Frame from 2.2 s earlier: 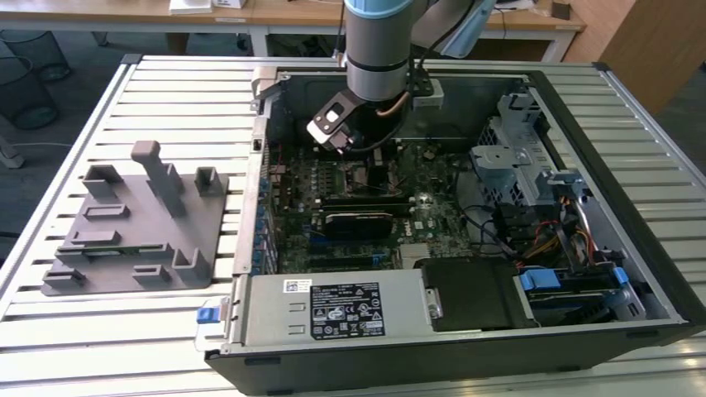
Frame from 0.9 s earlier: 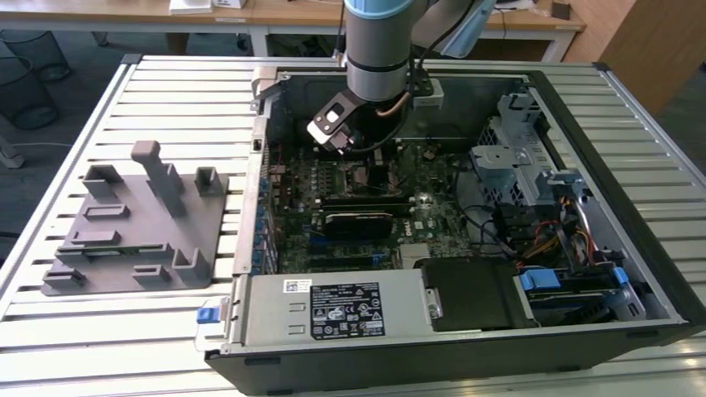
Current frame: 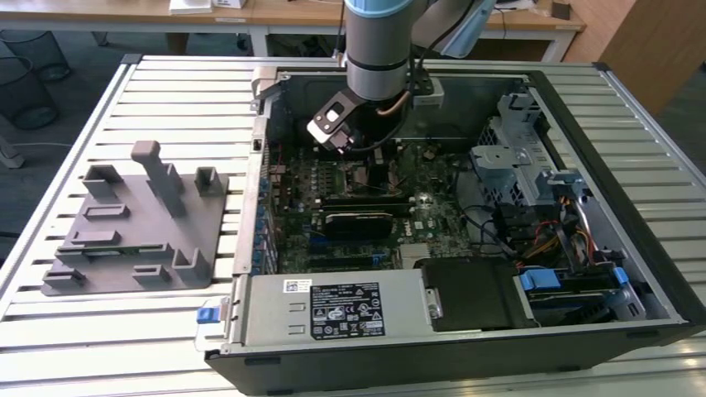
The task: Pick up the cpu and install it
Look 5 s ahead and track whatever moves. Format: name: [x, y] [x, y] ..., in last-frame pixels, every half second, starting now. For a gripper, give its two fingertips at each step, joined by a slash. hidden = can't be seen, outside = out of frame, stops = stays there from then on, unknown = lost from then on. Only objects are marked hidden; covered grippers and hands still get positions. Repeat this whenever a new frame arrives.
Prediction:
gripper: [372, 195]/[369, 172] [372, 193]/[369, 171] [372, 188]/[369, 173] [371, 182]/[370, 176] [370, 178]/[370, 178] [370, 177]/[370, 177] stops

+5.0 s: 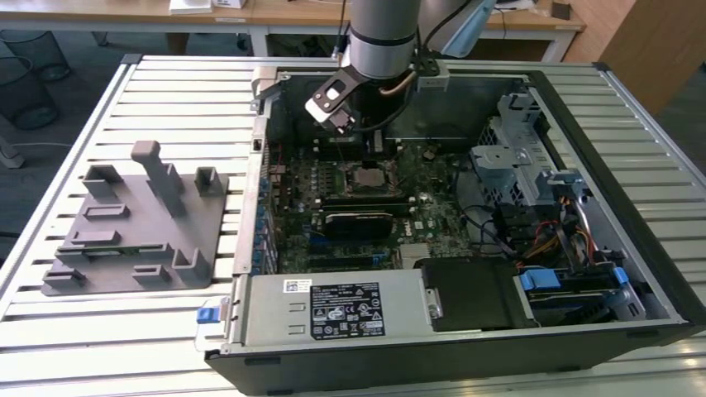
gripper: [368, 173]/[368, 172] [368, 172]/[368, 171] [368, 168]/[368, 168] [369, 163]/[369, 163] [369, 161]/[369, 161] [370, 163]/[370, 163] [370, 160]/[370, 160] stops

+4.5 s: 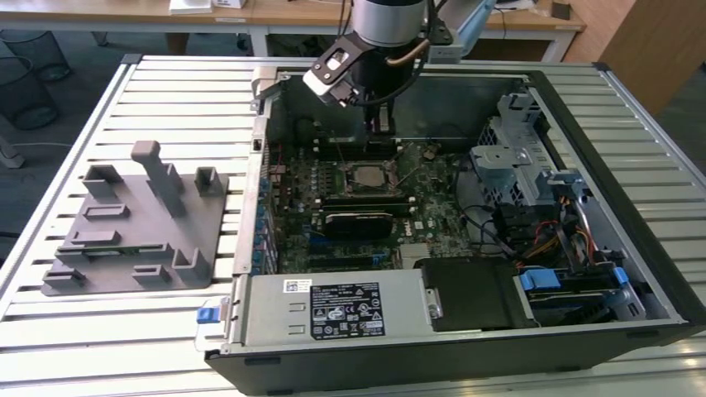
gripper: [372, 158]/[372, 157] [373, 158]/[373, 157] [375, 158]/[375, 157] [375, 155]/[375, 155] [376, 153]/[376, 153] [382, 153]/[382, 153] [388, 153]/[388, 152] [401, 153]/[400, 152] [405, 151]/[405, 151] stops

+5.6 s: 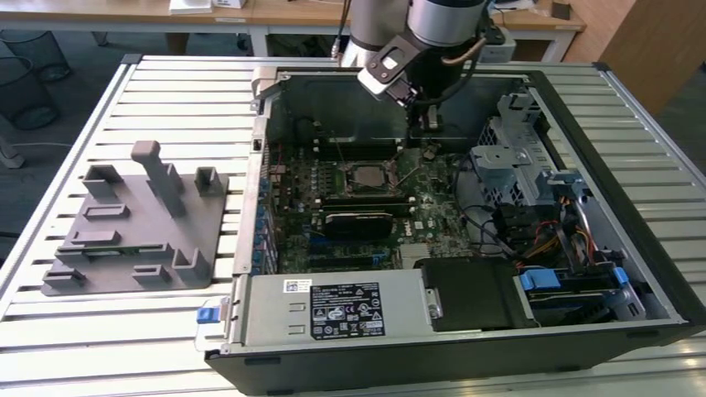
gripper: [410, 152]/[410, 151] [411, 152]/[411, 152] [414, 153]/[413, 152] [417, 153]/[417, 153] [422, 154]/[422, 154] [425, 154]/[425, 154] [426, 156]/[426, 155] [427, 158]/[427, 158] [425, 161]/[425, 161] stops

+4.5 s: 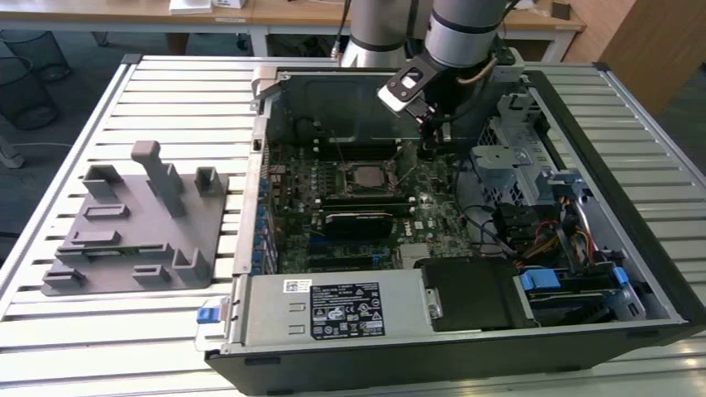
gripper: [422, 161]/[422, 161] [421, 162]/[421, 161] [419, 162]/[419, 162] [416, 162]/[416, 162] [414, 163]/[414, 162] [411, 163]/[411, 163] [409, 163]/[409, 163] [406, 163]/[406, 163] stops

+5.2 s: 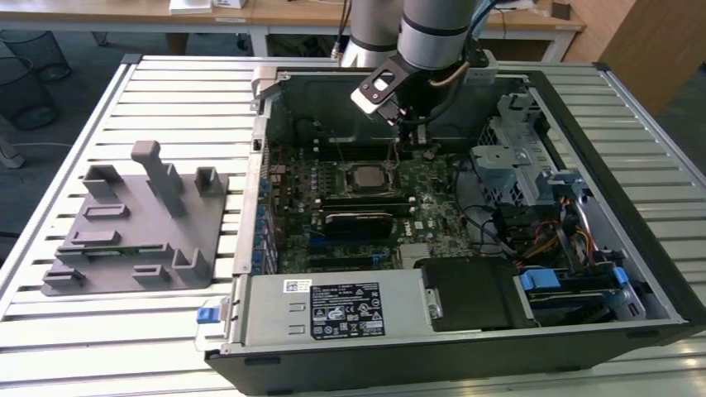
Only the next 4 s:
metal CPU socket lever: [395, 167] [394, 167] [393, 167] [390, 167] [387, 167] [383, 167] [381, 168] stops
gripper: [402, 164]/[402, 163] [401, 164]/[401, 163] [399, 164]/[399, 163] [397, 164]/[397, 164] [392, 164]/[392, 164] [382, 166]/[382, 166] [380, 168]/[380, 168] [379, 171]/[379, 171] [375, 172]/[375, 172]

